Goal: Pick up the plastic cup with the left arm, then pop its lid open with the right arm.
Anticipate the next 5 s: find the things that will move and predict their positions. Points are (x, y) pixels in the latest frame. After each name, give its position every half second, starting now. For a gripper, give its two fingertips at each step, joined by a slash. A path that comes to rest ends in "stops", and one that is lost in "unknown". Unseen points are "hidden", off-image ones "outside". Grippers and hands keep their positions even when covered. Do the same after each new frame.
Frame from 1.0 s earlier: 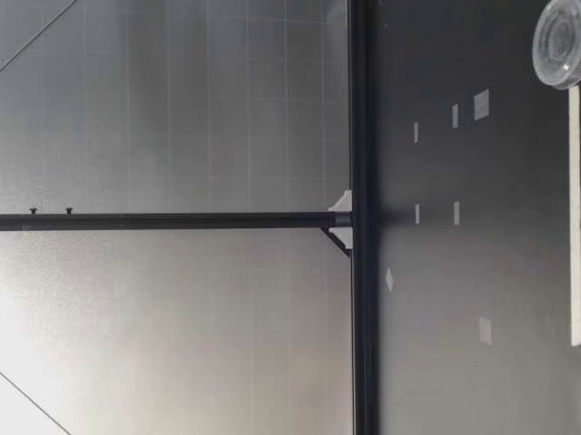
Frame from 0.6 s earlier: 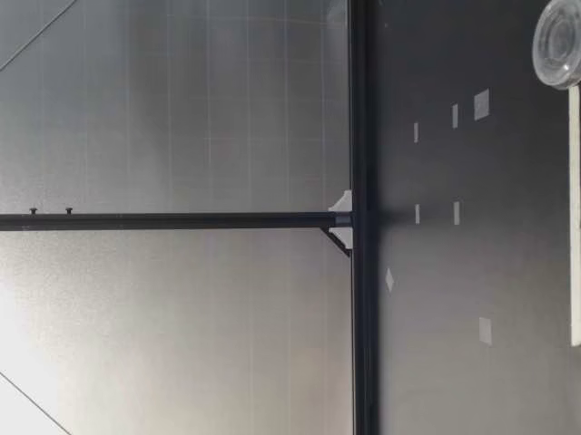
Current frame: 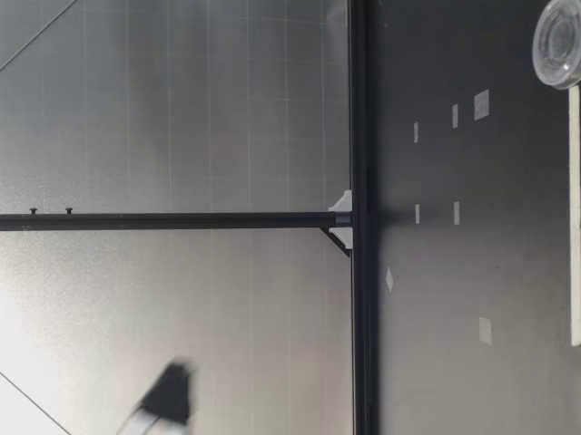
translucent plastic cup: (565, 45) (565, 45) (565, 45) (565, 45) (565, 45) (568, 43) (575, 39) (577, 32) (578, 30) (574, 47) (345, 124)
clear plastic lid: (559, 42) (559, 42) (559, 42) (559, 42) (559, 42) (562, 30) (566, 12) (570, 8) (571, 7) (563, 22) (323, 107)
left gripper: (185, 365)/(176, 362) (358, 241)/(348, 237) (459, 192)/(439, 193) (546, 147)/(509, 155) (579, 108)/(547, 121) (579, 84)/(560, 98) (579, 66)/(569, 82) (579, 53)/(566, 73) (579, 45)/(576, 61) (579, 63)/(575, 78) (374, 123)/(366, 135)

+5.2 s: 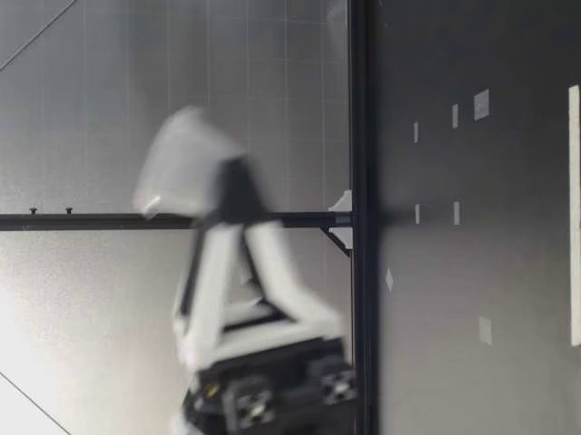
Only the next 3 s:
translucent plastic cup: (194, 170) (204, 134) (207, 125) (216, 134) (214, 143) (211, 151) (209, 160)
clear plastic lid: (166, 160) (175, 122) (181, 115) (125, 115) hidden hidden hidden
left gripper: (236, 158)/(226, 169) (244, 120)/(233, 133) (251, 111)/(239, 126) (259, 110)/(246, 125) (257, 118)/(245, 133) (255, 127)/(244, 140) (253, 136)/(243, 148)
right gripper: outside (126, 68)/(236, 95) (135, 54)/(238, 81) (64, 79)/(70, 82) outside outside outside

